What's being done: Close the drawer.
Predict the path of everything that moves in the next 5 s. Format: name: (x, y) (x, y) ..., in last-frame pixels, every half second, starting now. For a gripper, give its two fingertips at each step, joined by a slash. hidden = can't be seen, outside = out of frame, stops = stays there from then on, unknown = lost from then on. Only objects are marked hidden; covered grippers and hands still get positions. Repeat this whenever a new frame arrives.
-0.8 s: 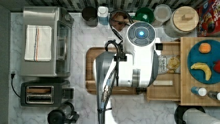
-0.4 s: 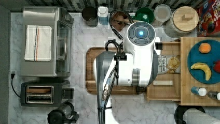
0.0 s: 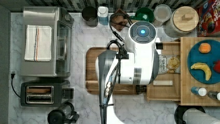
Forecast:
wooden drawer with black handle: (162, 71) (162, 71) (162, 71) (162, 71) (162, 71) (162, 71) (164, 71) (168, 71) (174, 71) (181, 71) (188, 71)
gripper: (134, 60)/(130, 56) (135, 61)/(122, 54) (129, 61)/(112, 58) (120, 63)/(112, 63) (119, 61)/(116, 61) (122, 66)/(120, 66) (130, 67)/(128, 68) (142, 70)/(139, 70) (147, 70)/(145, 71) (154, 64)/(151, 64) (166, 64)/(163, 65)

